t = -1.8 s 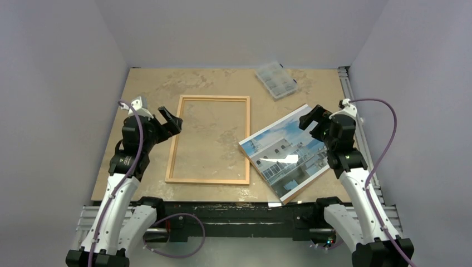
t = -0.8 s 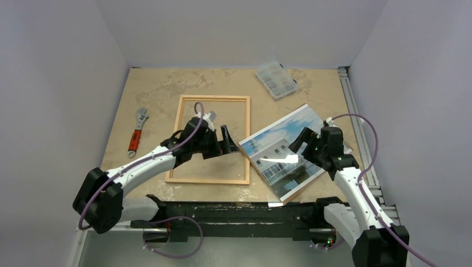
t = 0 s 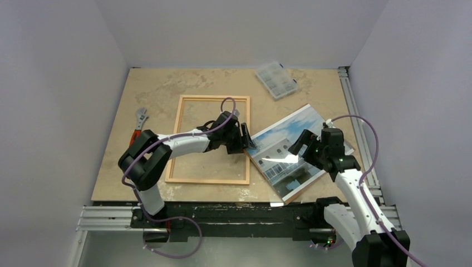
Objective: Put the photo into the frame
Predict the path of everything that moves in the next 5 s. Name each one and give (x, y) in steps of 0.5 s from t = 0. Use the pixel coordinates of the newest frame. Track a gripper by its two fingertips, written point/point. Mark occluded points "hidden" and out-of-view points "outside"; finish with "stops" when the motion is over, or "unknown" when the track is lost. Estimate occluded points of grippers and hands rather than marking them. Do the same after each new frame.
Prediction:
building photo on backing board: (296, 149) (297, 149) (297, 149) (297, 149) (297, 149) (299, 148) (301, 146) (302, 145) (305, 143) stops
clear glazing sheet: (296, 149) (297, 149) (297, 149) (297, 149) (297, 149) (298, 148) (300, 147) (302, 146) stops
robot's left gripper: (244, 151)/(254, 148) (257, 138)/(266, 136) (242, 151)/(253, 148) (226, 147)/(239, 144) (194, 139)/(209, 136) (185, 141)/(199, 137) (185, 143)/(202, 139) (185, 144)/(202, 140) (186, 145)/(203, 140) (208, 151)/(225, 148) (252, 161)/(268, 160)
robot's right gripper: (290, 148)/(306, 158) (290, 149)/(306, 158) (288, 150)/(304, 159) (274, 154)/(289, 159) (243, 168)/(258, 165) (237, 173)/(254, 169) (236, 162)/(253, 160) (238, 139)/(256, 140) (235, 128)/(253, 129) (256, 138)/(273, 143) (284, 140)/(301, 150)

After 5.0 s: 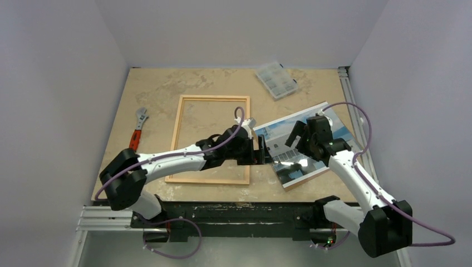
clear glazing sheet: (305, 144) (305, 144) (305, 144) (305, 144) (305, 144) (305, 144) (300, 142) (287, 140) (268, 148) (264, 148) (264, 148)
robot's left gripper: (257, 161)/(272, 161) (268, 171)/(283, 170) (269, 172)/(285, 170) (271, 171)/(286, 167) (274, 170)/(284, 166) (280, 167)/(285, 165) (279, 166)/(279, 166) (252, 148)/(252, 148) (209, 165)/(226, 160) (201, 164)/(220, 159) (213, 165)/(228, 158)
robot's right gripper: (287, 142)/(305, 152) (304, 149)/(320, 162) (306, 149)/(320, 164) (305, 147)/(319, 161) (303, 143)/(316, 157) (303, 142)/(316, 157) (299, 144)/(312, 158) (295, 140)/(309, 151) (291, 142)/(304, 153) (299, 143)/(314, 154) (300, 149)/(316, 161)

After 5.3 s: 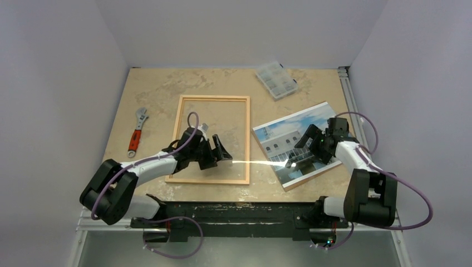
clear glazing sheet: (264, 148) (260, 148) (248, 148) (237, 148) (236, 148) (238, 149) (242, 150) (249, 151) (248, 151) (240, 148) (239, 148)
robot's left gripper: (218, 164)/(230, 158) (222, 158)/(224, 157) (212, 148)/(212, 148) (194, 151)/(194, 151) (197, 153)/(197, 153) (206, 154)/(206, 154) (216, 165)/(217, 163) (242, 182)/(249, 177) (237, 185)/(251, 180) (206, 146)/(221, 141) (206, 150)/(219, 145)
robot's right gripper: (296, 146)/(311, 158) (291, 146)/(304, 157) (291, 146)/(304, 157) (284, 146)/(297, 157) (264, 162)/(276, 173) (259, 160)/(267, 173) (258, 146)/(265, 159) (269, 134)/(279, 147) (278, 140)/(293, 151) (273, 148)/(287, 158) (268, 148)/(279, 158)

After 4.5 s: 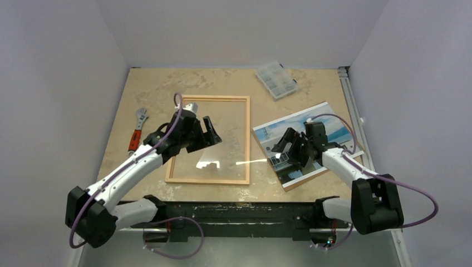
robot's left gripper: (205, 145)/(220, 140) (207, 150)/(220, 145) (210, 162)/(222, 158) (200, 176)/(216, 172) (200, 163)/(214, 158) (208, 160)/(220, 155) (202, 159)/(209, 157) (196, 162)/(202, 161) stops
robot's right gripper: (273, 150)/(287, 160) (267, 147)/(279, 158) (266, 142)/(279, 152) (271, 150)/(287, 156) (271, 149)/(286, 156) (264, 146)/(275, 154) (261, 147)/(271, 155) (260, 149)/(268, 156) (259, 151)/(266, 157) (255, 150)/(258, 153) (255, 153)/(255, 153)

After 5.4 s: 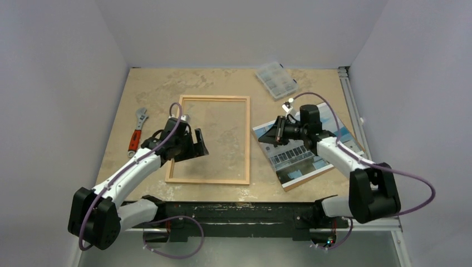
wooden picture frame: (212, 138) (212, 138) (212, 139) (216, 141) (220, 143) stops
clear glazing sheet: (237, 139) (260, 128) (283, 117) (286, 113) (284, 111) (266, 111) (237, 116) (218, 120) (213, 126) (218, 141) (222, 145)
robot's left gripper: (191, 157)/(207, 153) (212, 160)/(226, 158) (243, 165)/(255, 163) (258, 170)/(270, 169) (239, 159)/(252, 156) (188, 146)/(201, 141) (170, 165)/(183, 158) (167, 165)/(177, 158) (163, 154)/(172, 146) (171, 162)/(178, 155) (176, 162)/(182, 156)
robot's right gripper: (259, 139)/(259, 139) (285, 115)/(285, 115) (302, 115)/(302, 115) (305, 116)/(305, 116) (298, 117)/(298, 117) (286, 117)/(286, 117) (259, 119)/(259, 119) (240, 115)/(240, 115) (242, 123)/(242, 123) (250, 139)/(250, 139) (257, 148)/(257, 148)

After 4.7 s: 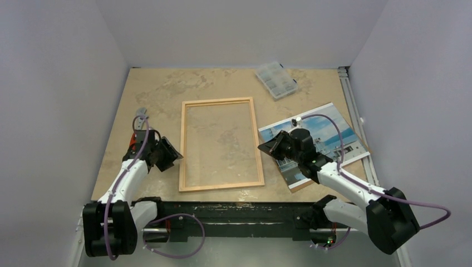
clear glazing sheet: (222, 145) (221, 145) (219, 141) (218, 138) (217, 136) (215, 136) (215, 136) (215, 137) (216, 138) stops
robot's right gripper: (259, 146)/(259, 146) (255, 145)/(255, 145) (250, 134)/(250, 134) (246, 123)/(246, 123) (242, 117)/(242, 117) (234, 116)/(234, 116) (234, 114)/(234, 114) (234, 121)/(234, 121) (233, 122)/(233, 122) (235, 124)/(235, 124) (237, 124)/(237, 124)

